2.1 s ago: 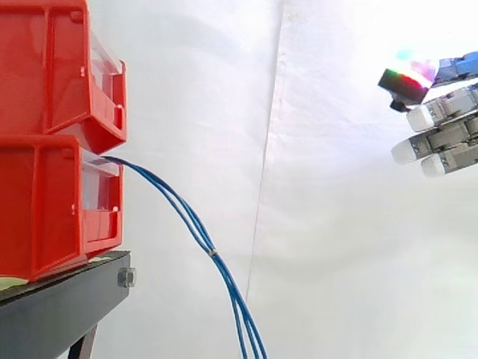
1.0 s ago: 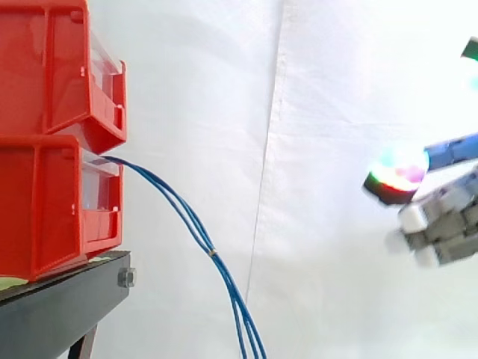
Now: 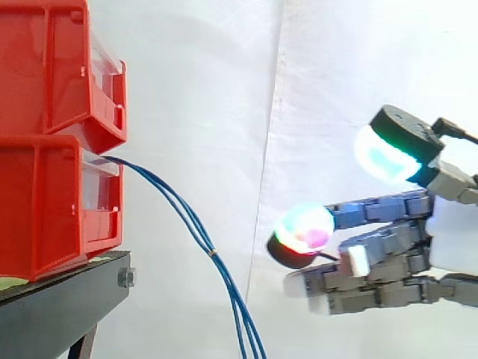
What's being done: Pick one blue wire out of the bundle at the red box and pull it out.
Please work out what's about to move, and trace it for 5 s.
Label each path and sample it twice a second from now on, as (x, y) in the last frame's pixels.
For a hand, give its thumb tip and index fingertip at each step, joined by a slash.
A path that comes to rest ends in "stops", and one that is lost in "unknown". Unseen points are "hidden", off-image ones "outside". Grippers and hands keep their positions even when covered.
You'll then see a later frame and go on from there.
blue wire with tan tag: (202, 241) (202, 241) (202, 241) (202, 241) (202, 241) (202, 241) (235, 219) (227, 222) (224, 225) stops
plain blue wire: (205, 233) (205, 233) (205, 233) (205, 233) (205, 233) (205, 233) (241, 218) (235, 222) (229, 225) (227, 227) (224, 226)
plain blue wire: (202, 235) (202, 235) (202, 235) (202, 235) (202, 235) (202, 235) (238, 218) (230, 222) (226, 225) stops
five-fingered robot hand: (379, 157)/(302, 230) (305, 200)/(226, 275) (283, 221)/(202, 284) (260, 242)/(178, 293) (242, 259)/(160, 300) (236, 265)/(164, 300) (235, 199)/(164, 219) (238, 193)/(167, 215) (250, 209)/(181, 232) (261, 223)/(196, 246) (261, 226)/(198, 251)

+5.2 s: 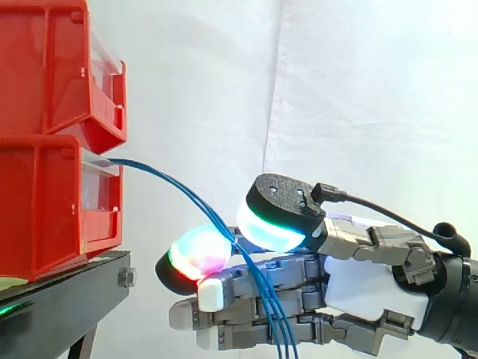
blue wire with tan tag: (220, 229) (214, 232) (209, 236) (206, 237) (206, 237) (208, 236) (213, 230) (221, 224) (238, 221) (241, 219) (246, 217)
plain blue wire: (223, 226) (217, 229) (211, 232) (208, 233) (208, 233) (214, 232) (217, 227) (223, 222) (240, 219) (243, 216) (249, 216)
plain blue wire: (222, 228) (216, 231) (209, 234) (207, 236) (207, 236) (211, 234) (215, 229) (221, 223) (238, 221) (242, 218) (246, 217)
five-fingered robot hand: (261, 227)/(199, 253) (259, 239)/(196, 264) (256, 252)/(194, 275) (254, 259)/(190, 282) (252, 260)/(194, 280) (245, 261)/(199, 274) (242, 248)/(200, 261) (243, 235)/(203, 248) (255, 227)/(214, 241) (254, 222)/(222, 240) (256, 209)/(228, 240)

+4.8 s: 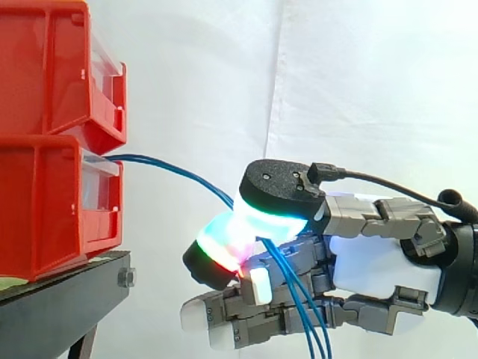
blue wire with tan tag: (243, 217) (249, 218) (252, 219) (252, 219) (252, 218) (252, 218) (252, 218) (256, 217) (251, 220) (225, 231) (213, 233)
plain blue wire: (246, 215) (253, 218) (255, 220) (255, 219) (256, 218) (257, 218) (258, 219) (261, 219) (258, 221) (242, 226) (236, 224)
plain blue wire: (243, 216) (250, 218) (253, 220) (253, 219) (254, 219) (254, 218) (254, 218) (259, 219) (255, 221) (239, 226) (234, 225)
five-fingered robot hand: (254, 220)/(227, 240) (259, 191)/(229, 239) (256, 201)/(232, 239) (259, 191)/(233, 239) (262, 181)/(233, 238) (265, 190)/(233, 238) (268, 210)/(234, 238) (260, 186)/(239, 237) (259, 204)/(241, 238) (263, 220)/(239, 236) (262, 206)/(234, 237)

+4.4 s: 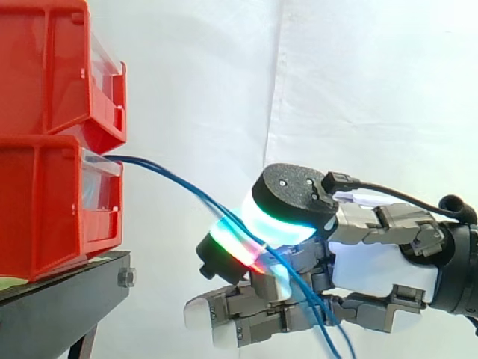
blue wire with tan tag: (228, 231) (216, 233) (203, 234) (193, 236) (193, 236) (191, 237) (189, 239) (187, 239) stops
plain blue wire: (243, 227) (238, 225) (232, 223) (226, 222) (219, 224) (213, 225) (212, 227) (211, 227) (214, 226) stops
plain blue wire: (240, 227) (235, 225) (229, 223) (223, 223) (217, 224) (211, 226) (211, 228) (210, 228) (212, 227) stops
five-fingered robot hand: (264, 223)/(240, 236) (263, 208)/(235, 237) (262, 194)/(230, 237) (260, 184)/(225, 238) (258, 190)/(219, 241) (255, 201)/(212, 249) (250, 233)/(205, 274) (237, 248)/(202, 271) (237, 239)/(196, 257) (238, 246)/(199, 257) (236, 233)/(203, 261)

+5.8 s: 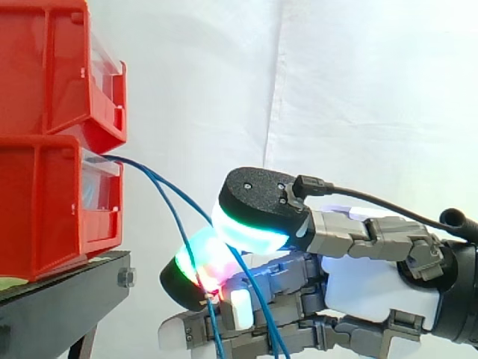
blue wire with tan tag: (184, 239) (182, 240) (183, 240) (183, 240) (182, 240) (176, 240) (173, 240) (171, 239) (167, 238) stops
plain blue wire: (217, 230) (209, 235) (210, 231) (210, 227) (207, 227) (206, 227) (206, 225) (208, 220) (210, 217) (214, 210) (220, 204)
plain blue wire: (215, 229) (206, 235) (208, 232) (208, 229) (204, 229) (204, 228) (205, 227) (206, 221) (207, 219) (211, 212) (217, 206)
five-fingered robot hand: (238, 230)/(208, 258) (243, 249)/(209, 261) (247, 229)/(213, 267) (251, 212)/(214, 271) (250, 214)/(207, 271) (239, 253)/(201, 273) (229, 256)/(198, 270) (221, 231)/(192, 250) (221, 210)/(188, 235) (222, 203)/(190, 225) (227, 202)/(196, 220)

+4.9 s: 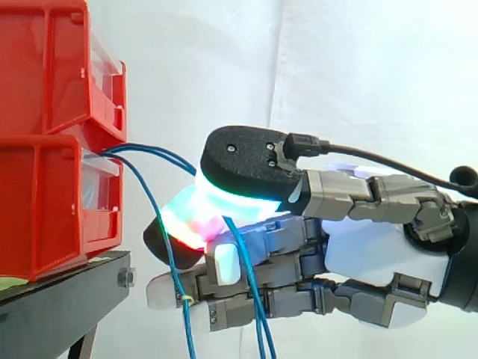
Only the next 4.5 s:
blue wire with tan tag: (166, 238) (164, 238) (164, 238) (165, 238) (166, 238) (166, 238) (165, 238) (165, 238) (155, 239) (159, 238)
plain blue wire: (217, 203) (225, 203) (223, 205) (226, 210) (230, 212) (230, 208) (238, 200) (245, 194) (235, 198) (240, 198)
plain blue wire: (214, 206) (222, 205) (220, 206) (224, 211) (228, 213) (227, 209) (235, 201) (242, 196) (232, 199) (237, 199)
five-fingered robot hand: (223, 200)/(193, 218) (231, 196)/(203, 222) (236, 198)/(203, 224) (235, 194)/(203, 224) (232, 188)/(206, 224) (233, 183)/(203, 218) (240, 157)/(206, 205) (244, 152)/(213, 200) (238, 176)/(201, 201) (239, 172)/(204, 201)

